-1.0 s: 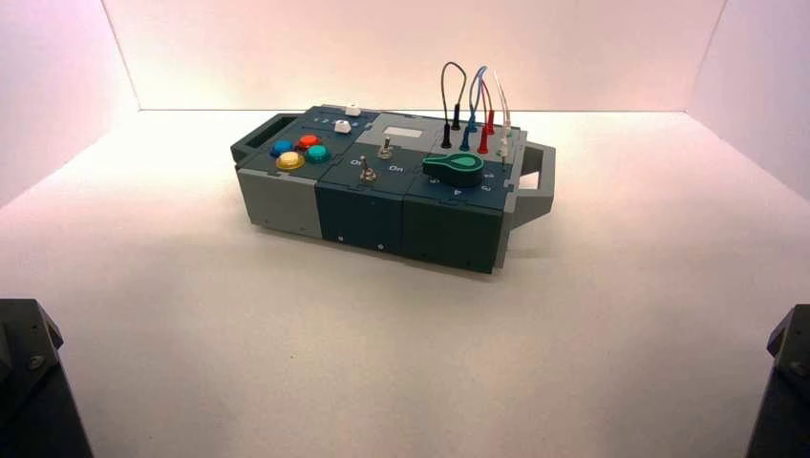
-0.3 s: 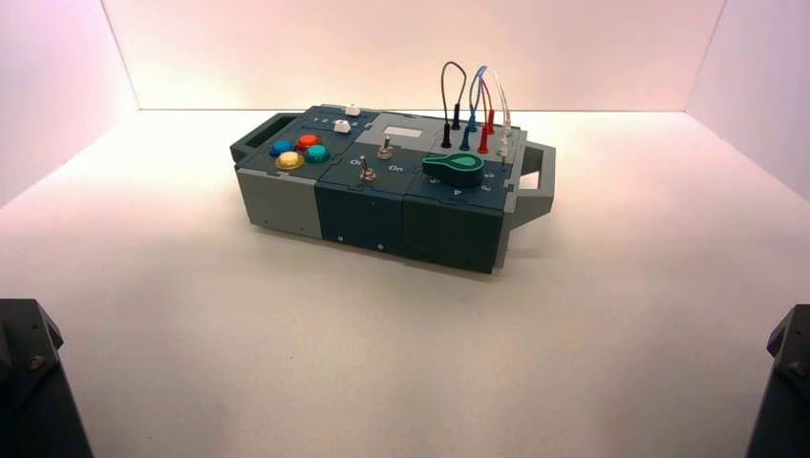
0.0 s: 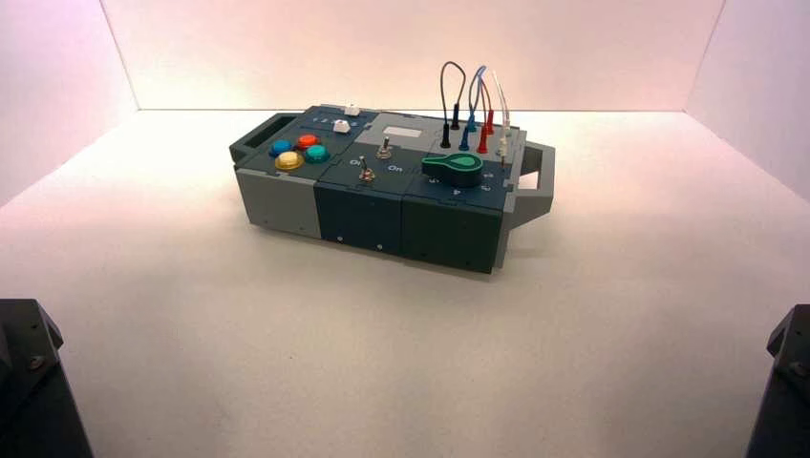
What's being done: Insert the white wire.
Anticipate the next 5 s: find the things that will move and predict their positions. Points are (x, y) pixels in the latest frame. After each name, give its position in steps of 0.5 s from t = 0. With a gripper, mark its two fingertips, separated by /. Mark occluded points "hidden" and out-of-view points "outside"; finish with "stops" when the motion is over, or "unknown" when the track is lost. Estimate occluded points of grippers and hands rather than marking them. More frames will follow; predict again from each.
robot's left gripper: outside outside (270, 3)/(271, 4) outside outside outside outside outside outside outside outside
robot's right gripper: outside (567, 17)/(628, 23) (524, 82)/(577, 81) (498, 110)/(549, 106) (491, 117)/(541, 112) (488, 119)/(538, 115) (486, 125)/(535, 120) (484, 126)/(530, 122) (491, 130)/(524, 127) (507, 128)/(507, 128) (507, 107)/(507, 107)

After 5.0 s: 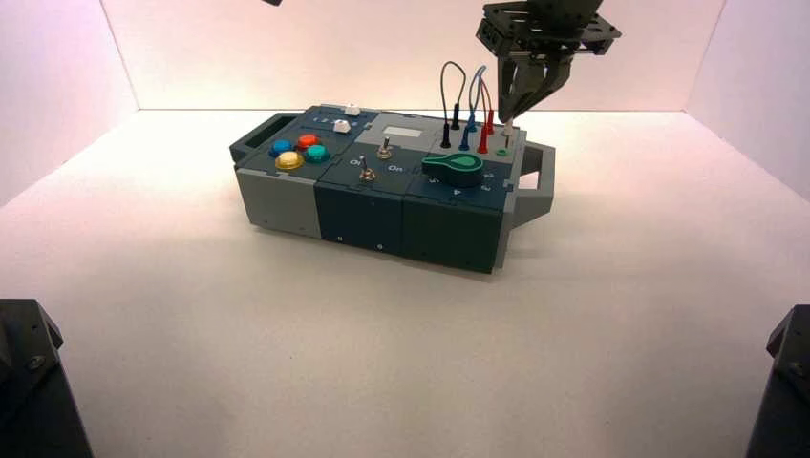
robot's left gripper: outside outside outside outside (288, 14)/(288, 14) (287, 15)/(287, 15) (288, 14)/(288, 14) (287, 14)/(288, 14) (288, 12)/(288, 12) (289, 7)/(289, 7) outside
robot's right gripper: (507, 107)/(507, 107) (507, 106)/(507, 106) (506, 104)/(506, 104) (506, 111)/(506, 111) (505, 112)/(505, 112) (504, 111)/(504, 111) (503, 121)/(503, 121) (502, 126)/(502, 126) (497, 131)/(497, 131) (468, 129)/(521, 120) (476, 114)/(529, 106)

